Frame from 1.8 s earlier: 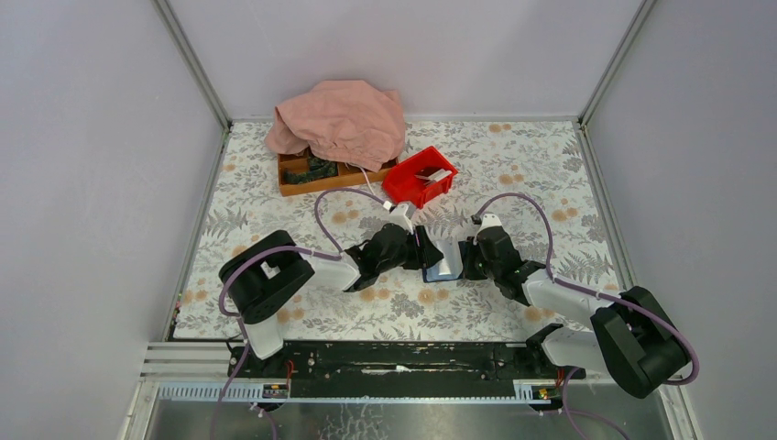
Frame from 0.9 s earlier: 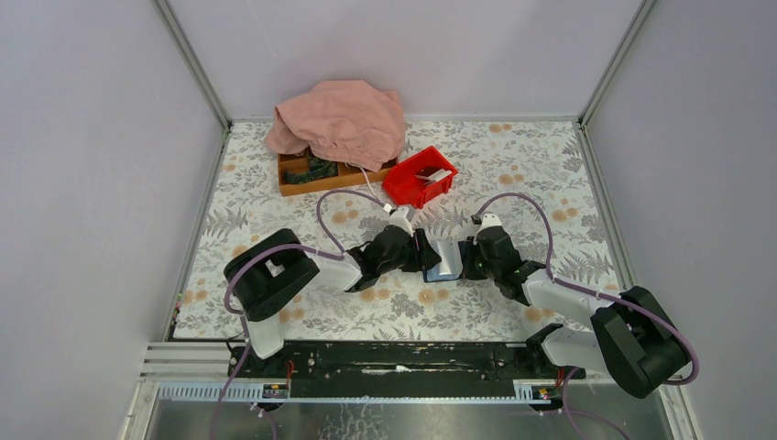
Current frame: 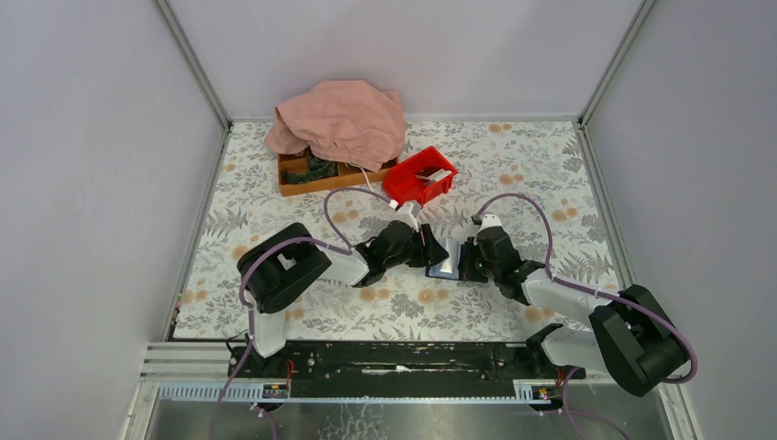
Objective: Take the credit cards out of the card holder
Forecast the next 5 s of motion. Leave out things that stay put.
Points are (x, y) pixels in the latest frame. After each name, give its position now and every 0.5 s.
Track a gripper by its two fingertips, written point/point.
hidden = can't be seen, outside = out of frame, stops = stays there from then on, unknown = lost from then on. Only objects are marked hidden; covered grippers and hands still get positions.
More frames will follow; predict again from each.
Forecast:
robot's left gripper: (436, 255)/(448, 254) (439, 255)/(450, 254) (447, 253)/(457, 252) (454, 258)/(464, 258) (457, 259)/(467, 258) (465, 261)/(475, 261) (470, 264)/(480, 264) (459, 259)/(471, 260) (440, 255)/(453, 256) stops
robot's right gripper: (460, 266)/(460, 266) (460, 265)/(460, 265) (463, 266)/(463, 266) (462, 257)/(462, 257) (479, 257)/(485, 258) (488, 252)/(503, 255) (495, 251)/(505, 253) (480, 259)/(480, 259) (475, 267)/(475, 267) (466, 263)/(476, 265) (452, 261)/(464, 263)

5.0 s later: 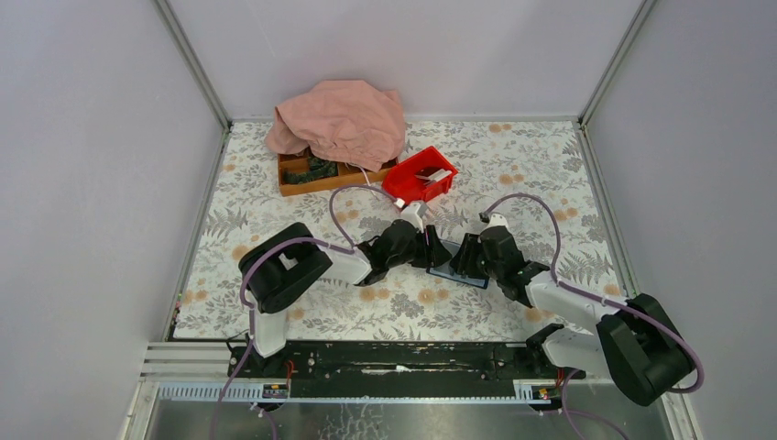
robot's right gripper: (452, 262)/(464, 263) (447, 262)/(457, 264) (450, 259)/(458, 261) (452, 254)/(461, 256) (471, 252)/(476, 253) (486, 260)/(490, 261) (485, 259)/(489, 260) (479, 259)/(485, 260) (477, 258)/(486, 261) (472, 256)/(482, 258) (460, 258)/(470, 260)

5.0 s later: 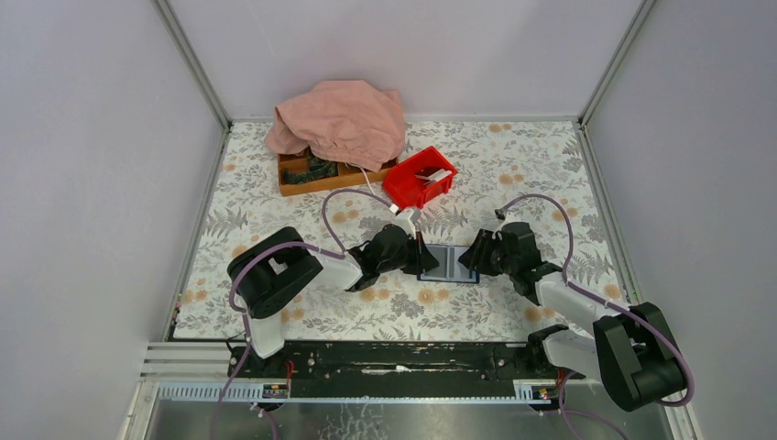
robot's left gripper: (438, 263)/(438, 263) (438, 263)/(438, 263) (437, 263)/(437, 263) (432, 259)/(432, 259) (423, 258)/(423, 258) (428, 267)/(428, 267) stops
robot's right gripper: (460, 258)/(470, 260) (455, 257)/(464, 258) (449, 254)/(458, 255) (441, 249)/(449, 250) (426, 252)/(436, 252) (436, 257)/(446, 258) (438, 260)/(450, 261) (434, 260)/(446, 261) (431, 263)/(440, 265) (432, 261)/(437, 263) (433, 262)/(433, 262)

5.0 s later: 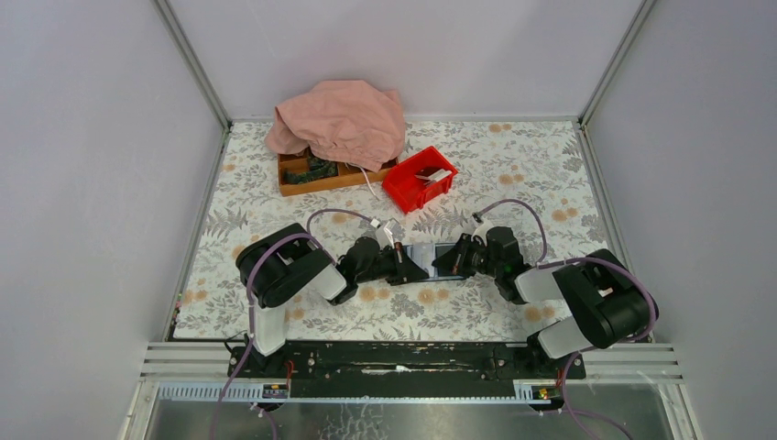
robot's left gripper: (428, 273)/(428, 273) (428, 273)/(428, 273) (430, 258)/(430, 258) (419, 260)/(419, 260) stops

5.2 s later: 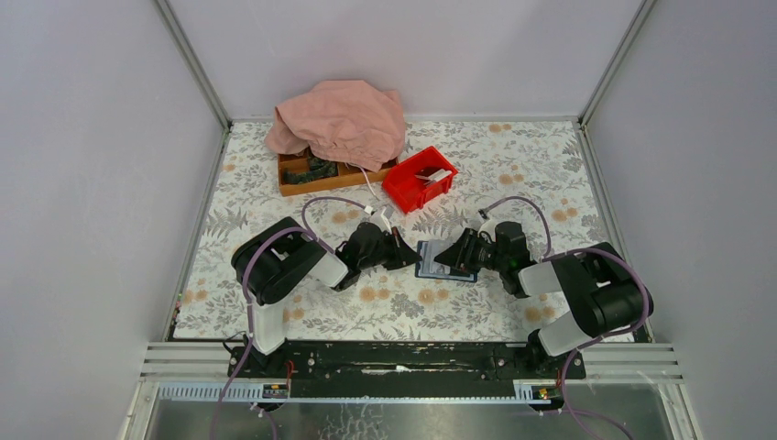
silver credit card: (439, 258) (444, 258) (449, 258) (456, 257) (466, 254) stops
red plastic bin: (420, 177) (420, 177) (420, 177) (420, 177) (420, 177) (420, 177) (420, 177) (420, 177) (417, 177) (421, 188) (417, 196)
robot's left gripper: (421, 258)/(421, 258) (421, 257)/(421, 257) (422, 258)/(422, 258) (421, 258)/(421, 258) (413, 228)/(421, 228) (404, 185)/(421, 192) (415, 184)/(428, 194) (418, 191)/(424, 196) (420, 197)/(420, 197) (427, 207)/(427, 207) (430, 212)/(430, 212)
robot's right gripper: (435, 257)/(440, 259) (441, 258)/(446, 259) (450, 262)/(450, 262) (456, 261)/(456, 261) (467, 257)/(467, 257) stops

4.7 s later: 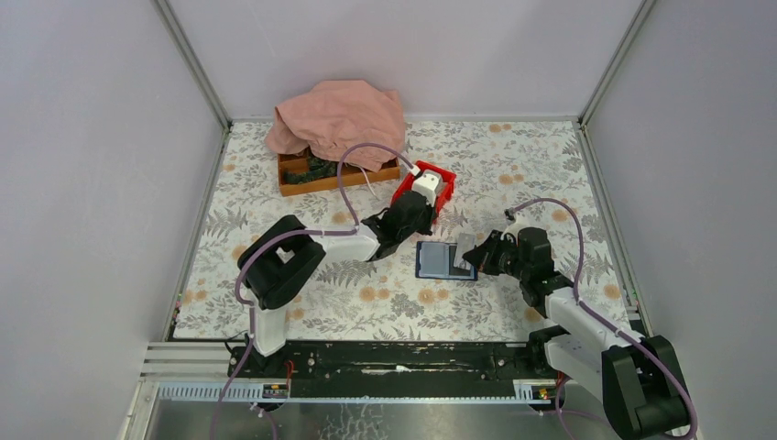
silver credit card: (465, 252) (465, 252) (465, 253) (448, 256) (426, 274) (424, 277) (424, 276) (425, 276) (427, 276) (432, 257) (435, 228)
robot's left gripper: (432, 213)/(432, 213) (428, 213)/(428, 213) (415, 220)/(435, 223) (392, 185)/(420, 191) (396, 223)/(412, 234) (407, 236)/(411, 243) (418, 252)/(419, 257) (424, 262)/(424, 263) (427, 264)/(427, 264) (426, 248)/(426, 248) (423, 215)/(423, 215)
robot's right gripper: (465, 255)/(465, 255) (465, 255)/(465, 255) (465, 256)/(465, 256) (450, 256)/(450, 256) (426, 281)/(426, 281) (426, 282)/(426, 282) (427, 280)/(427, 280) (427, 280)/(427, 280) (428, 278)/(431, 274) (444, 261)/(451, 256) (444, 258)/(451, 251)

